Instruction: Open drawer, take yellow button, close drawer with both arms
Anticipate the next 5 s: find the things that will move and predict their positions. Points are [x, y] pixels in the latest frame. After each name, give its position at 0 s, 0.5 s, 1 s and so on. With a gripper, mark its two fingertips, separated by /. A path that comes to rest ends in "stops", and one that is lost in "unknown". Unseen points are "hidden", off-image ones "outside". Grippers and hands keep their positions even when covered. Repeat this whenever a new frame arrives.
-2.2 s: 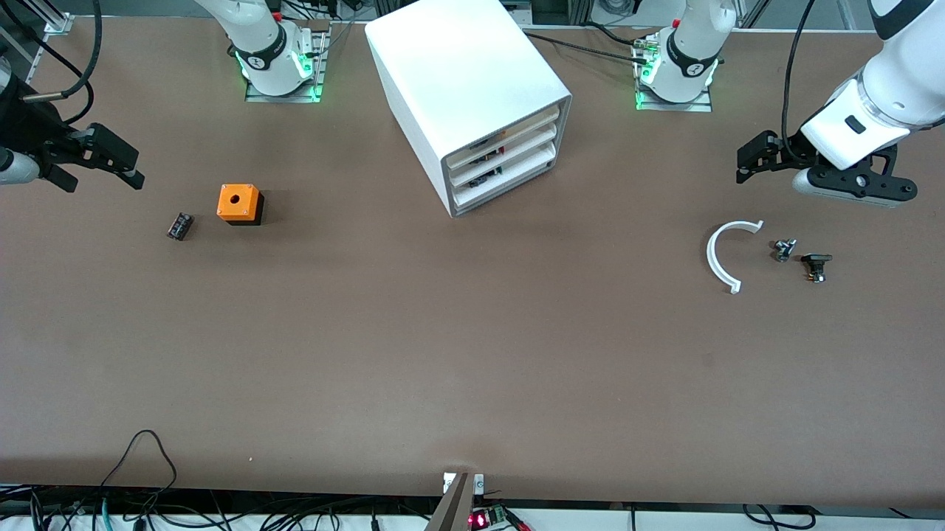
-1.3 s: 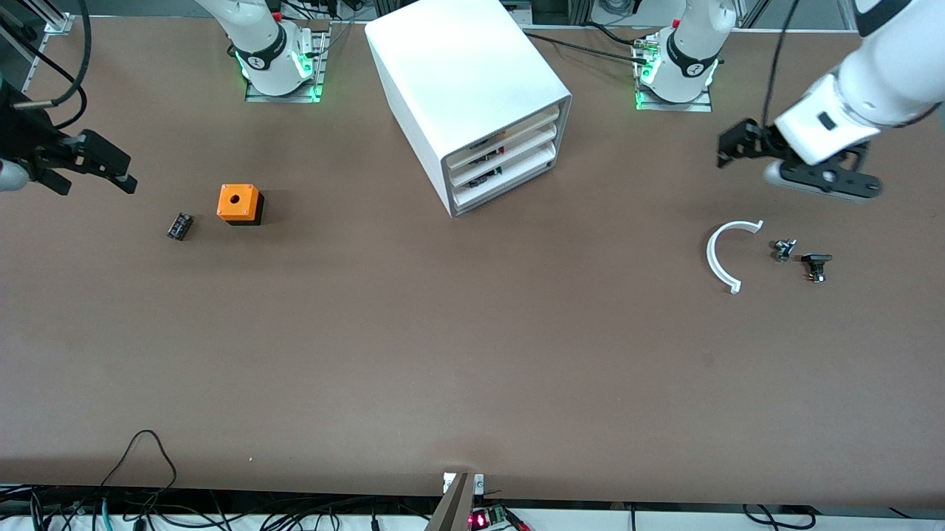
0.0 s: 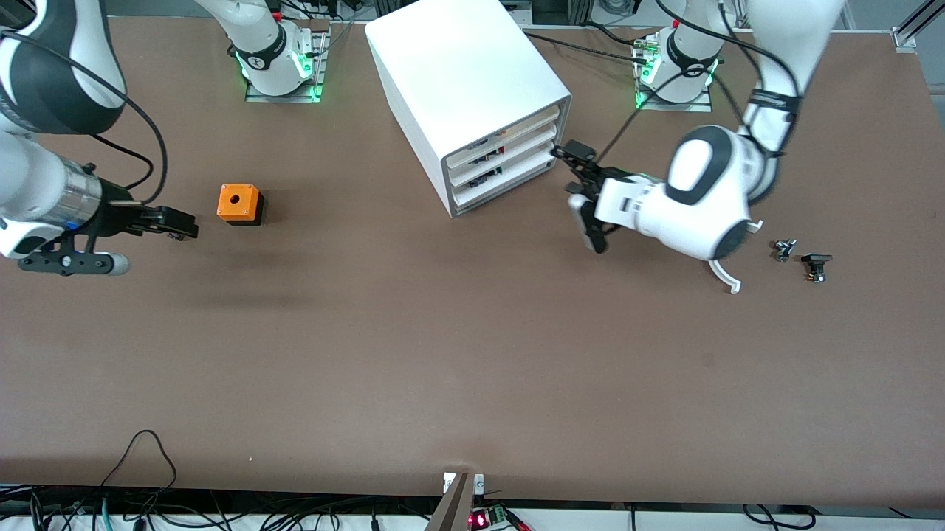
white top drawer: [506, 134] [506, 134] [506, 134] [506, 134] [506, 134] [507, 135] [517, 150] [528, 165] [533, 173] stops
robot's left gripper: [554, 150]/[568, 183] [531, 139]/[541, 171] [527, 136]/[533, 156] [525, 128]/[531, 145] [519, 123]/[523, 133] [523, 126]/[524, 131] [555, 165]/[556, 170] [578, 197]/[580, 203] [596, 188]/[613, 215] [636, 194]/[678, 220] [667, 207]/[719, 231]
robot's right gripper: [146, 236]/[195, 238] [164, 236]/[213, 239] [179, 234]/[228, 240] [191, 232]/[240, 241] [205, 231]/[253, 243] [219, 233]/[267, 249] [251, 236]/[296, 258] [314, 236]/[353, 268] [386, 234]/[414, 272] [443, 213]/[465, 254] [489, 206]/[515, 241]

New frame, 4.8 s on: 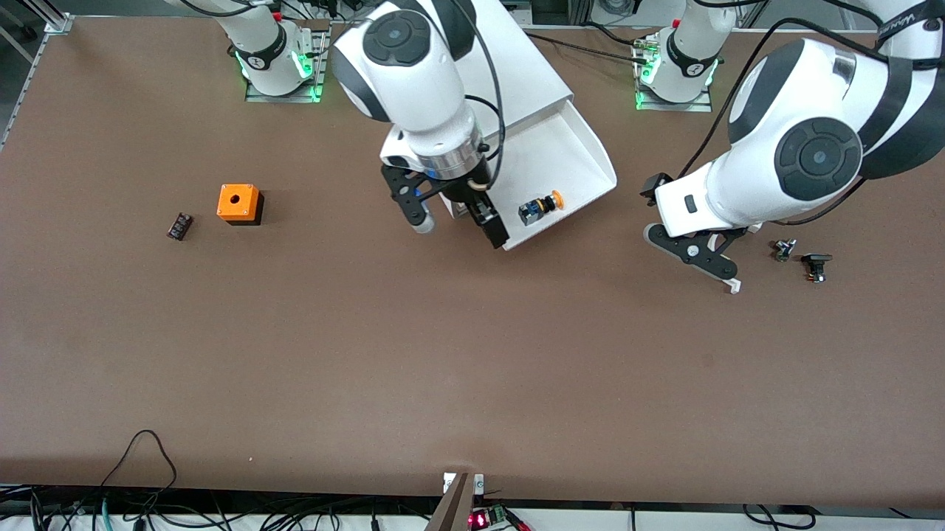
white top drawer: [533, 173] [533, 173] [533, 173] [533, 173] [533, 173] [533, 173] [533, 173] [533, 173] [533, 173] [524, 164] [514, 150]
yellow-capped push button: [540, 207] [540, 207] [540, 207] [541, 207] [543, 207] [497, 219] [402, 256] [288, 292] [241, 305] [231, 312] [244, 310]
robot's left gripper: [653, 200]/[702, 225] [685, 213]/[740, 236] [682, 214]/[738, 234] [681, 214]/[737, 234] [681, 214]/[737, 234] [681, 215]/[737, 233] [657, 231]/[712, 239] [579, 266]/[626, 262] [560, 255]/[602, 244] [542, 232]/[582, 217] [512, 191]/[552, 176]
robot's right gripper: [473, 209]/[497, 246] [503, 199]/[529, 232] [515, 195]/[541, 227] [523, 206]/[539, 226] [527, 210]/[536, 221] [480, 226]/[492, 238] [388, 271]/[402, 280] [274, 312]/[290, 316] [225, 324]/[240, 324] [221, 330]/[236, 329] [240, 322]/[253, 322]

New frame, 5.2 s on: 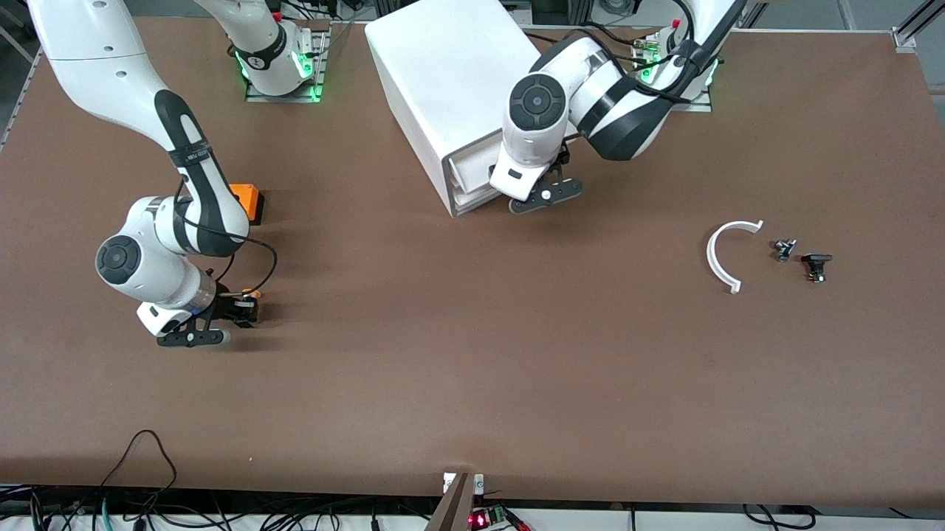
robot's left gripper: [508, 182]/[547, 168] [504, 174]/[543, 161] [491, 157]/[532, 146] [508, 172]/[551, 163] [578, 204]/[627, 205] [653, 231]/[706, 244] [701, 213]/[758, 228] [706, 211]/[764, 228] [716, 210]/[775, 225] [737, 200]/[795, 212] [735, 191]/[792, 200]
robot's right gripper: [243, 320]/[256, 319] [233, 320]/[262, 318] [197, 311]/[240, 308] [154, 274]/[202, 271] [119, 227]/[170, 229] [96, 193]/[151, 193] [77, 197]/[137, 196] [83, 206]/[141, 205] stops

